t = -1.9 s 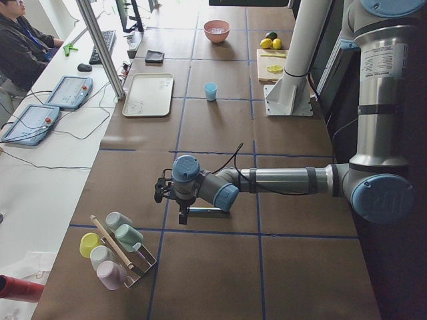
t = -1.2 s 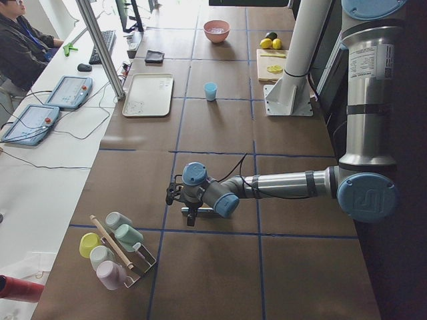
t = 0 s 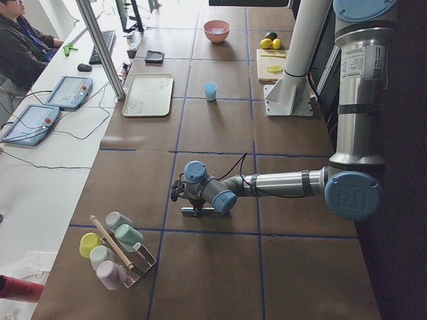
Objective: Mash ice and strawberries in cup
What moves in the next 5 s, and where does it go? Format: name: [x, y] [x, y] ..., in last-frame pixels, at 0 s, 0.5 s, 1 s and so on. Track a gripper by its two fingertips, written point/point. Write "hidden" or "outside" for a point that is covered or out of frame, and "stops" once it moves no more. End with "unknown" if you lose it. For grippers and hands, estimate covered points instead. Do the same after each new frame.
steel muddler with black tip: [206, 211] [193, 184] [180, 157] [181, 129] [194, 101] [208, 73] [208, 62] [209, 62] [209, 69] [211, 72] [212, 72]
robot's left gripper: [199, 216]/[202, 205] [196, 207]/[197, 202] [180, 171]/[183, 166] [169, 119]/[174, 115] [184, 89]/[189, 86] [203, 69]/[207, 67] [205, 51]/[210, 50] [205, 56]/[209, 55] [206, 64]/[210, 63] [209, 70]/[214, 69] [210, 69]/[214, 68]

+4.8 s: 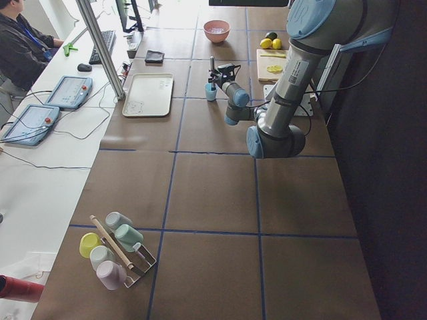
steel muddler with black tip: [213, 75] [210, 66] [206, 64] [202, 61] [191, 83] [178, 115] [175, 158] [173, 197] [182, 202] [191, 206] [194, 207]
robot's left gripper: [210, 70]/[214, 69] [206, 58]/[210, 57] [203, 42]/[208, 41] [197, 50]/[201, 50] [187, 78]/[192, 77] [170, 114]/[174, 112] [152, 161]/[156, 156] [167, 205]/[169, 199] [173, 213]/[175, 206] [187, 211]/[188, 205] [192, 211]/[193, 205]

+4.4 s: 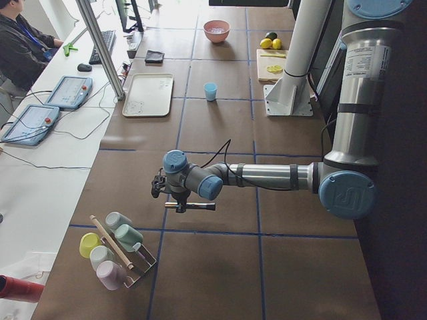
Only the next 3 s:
robot's left gripper: [185, 211]/[186, 205] [192, 211]/[193, 205] [191, 213]/[194, 197] [185, 214]/[191, 196] [181, 230]/[186, 208] stops

